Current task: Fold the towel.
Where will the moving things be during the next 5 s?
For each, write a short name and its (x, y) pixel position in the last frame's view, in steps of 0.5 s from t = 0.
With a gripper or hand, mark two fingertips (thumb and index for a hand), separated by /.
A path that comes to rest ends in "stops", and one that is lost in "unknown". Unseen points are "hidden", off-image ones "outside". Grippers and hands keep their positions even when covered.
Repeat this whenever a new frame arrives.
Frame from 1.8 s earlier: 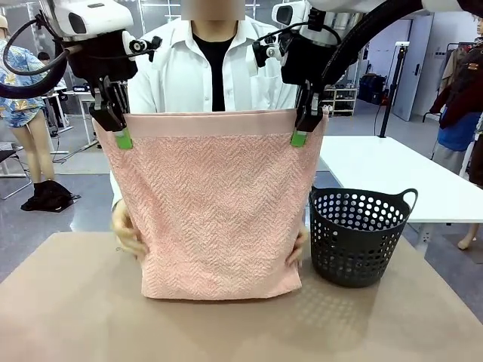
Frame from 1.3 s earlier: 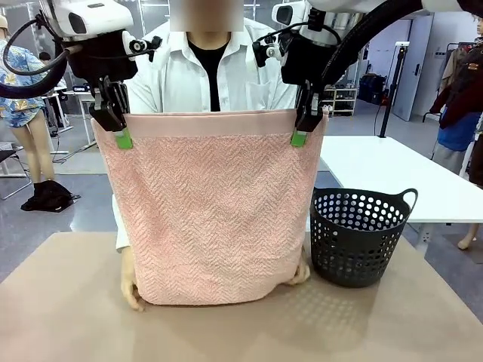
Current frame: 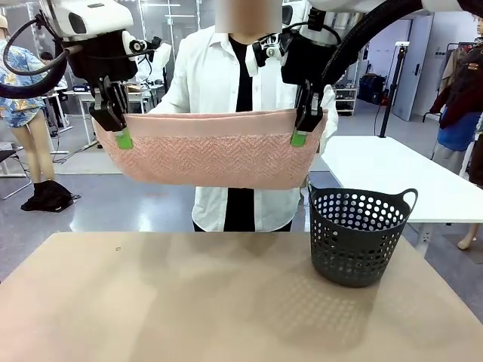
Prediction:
pink towel: (212, 149) (211, 159) (210, 166) (211, 172) (212, 171) (214, 170) (216, 167) (215, 172) (210, 207) (205, 242) (196, 267)
hand on the left: (141, 143)/(146, 159) (139, 121)/(140, 135) (118, 116)/(115, 128) (103, 117)/(102, 129) (104, 119)/(107, 133) (105, 120)/(111, 135) (106, 118)/(113, 134) (109, 125)/(117, 139) (125, 172)/(123, 184) (141, 220)/(130, 229) (144, 250)/(129, 254)
hand on the right: (305, 143)/(300, 157) (301, 121)/(301, 135) (312, 116)/(315, 129) (323, 116)/(322, 128) (322, 117)/(317, 129) (321, 117)/(314, 129) (322, 115)/(314, 127) (317, 122)/(310, 134) (296, 169)/(296, 184) (276, 217)/(283, 233) (257, 248)/(268, 262)
robot's left gripper: (128, 147)/(129, 146) (128, 147)/(129, 146) (128, 147)/(129, 146) (128, 147)/(129, 146) (128, 147)/(129, 146) (126, 151)/(131, 141) (124, 142)/(130, 130) (81, 56)/(77, 37) outside outside outside
robot's right gripper: (297, 144)/(297, 145) (297, 144)/(297, 145) (297, 144)/(297, 145) (296, 144)/(297, 145) (296, 144)/(297, 145) (296, 140)/(297, 147) (303, 117)/(302, 140) (348, 40)/(332, 55) outside/(449, 1) outside outside

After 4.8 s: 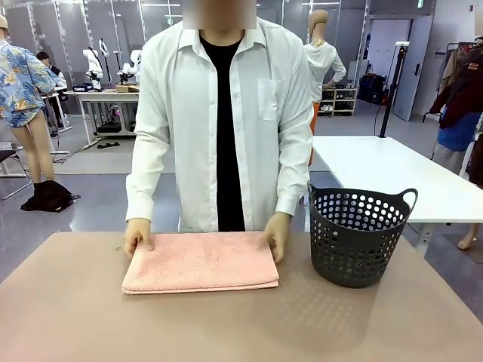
pink towel: (202, 263) (187, 271) (217, 271) (224, 272) (222, 283) (223, 299) stops
black perforated basket: (357, 236) (357, 236) (357, 236) (357, 236) (357, 236) (357, 236) (357, 236) (360, 221) (367, 182) (374, 144) (378, 146)
hand on the left: (150, 248)/(134, 256) (136, 252)/(123, 251) (218, 228)/(212, 235) (239, 233)/(236, 246) (199, 247)/(188, 262) (199, 252)/(193, 264) (219, 226)/(219, 235) (257, 199)/(259, 208) (320, 173)/(317, 183) (383, 146)/(376, 158) (379, 137)/(375, 146)
hand on the right: (264, 245)/(275, 262) (245, 253)/(258, 261) (248, 255)/(259, 263) (244, 251)/(258, 263) (246, 249)/(260, 265) (273, 244)/(279, 256) (306, 209)/(315, 214) (329, 178)/(340, 179) (338, 152)/(349, 153) (347, 127)/(358, 127) (351, 128)/(360, 128)
robot's left gripper: outside outside outside outside outside outside outside outside outside outside (102, 221)/(70, 226)

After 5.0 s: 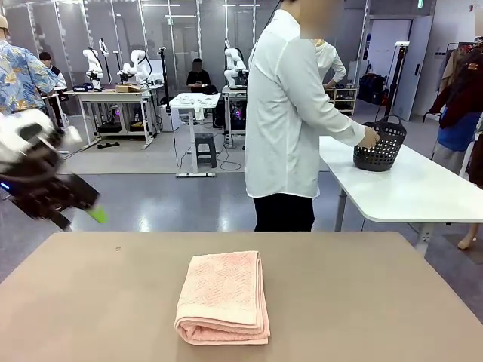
pink towel: (223, 299) (223, 299) (223, 299) (223, 299) (223, 299) (226, 300) (228, 301) (223, 299) (158, 292) (82, 292) (48, 297)
hand on the left: (379, 137)/(375, 146) (358, 174)/(352, 181) (332, 214)/(322, 219) (337, 228)/(331, 235) (327, 213)/(318, 217) (319, 205)/(312, 211) (320, 201)/(312, 207) stops
robot's left gripper: (102, 221)/(70, 226) (169, 253)/(140, 266) (188, 266)/(163, 283) (198, 275)/(176, 293) (205, 269)/(186, 288) (207, 281)/(204, 284) (208, 281)/(204, 285) (202, 277)/(201, 279) (147, 264)/(145, 267) (66, 256)/(64, 259) (16, 269)/(15, 272)

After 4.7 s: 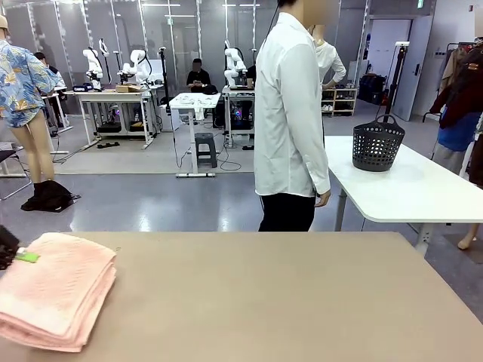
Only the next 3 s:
pink towel: (53, 293) (45, 299) (40, 303) stops
robot's left gripper: (39, 261)/(37, 264) (16, 269)/(12, 274) (19, 274)/(7, 288) (20, 267)/(5, 284) (8, 251)/outside (8, 255)/outside (8, 255)/outside

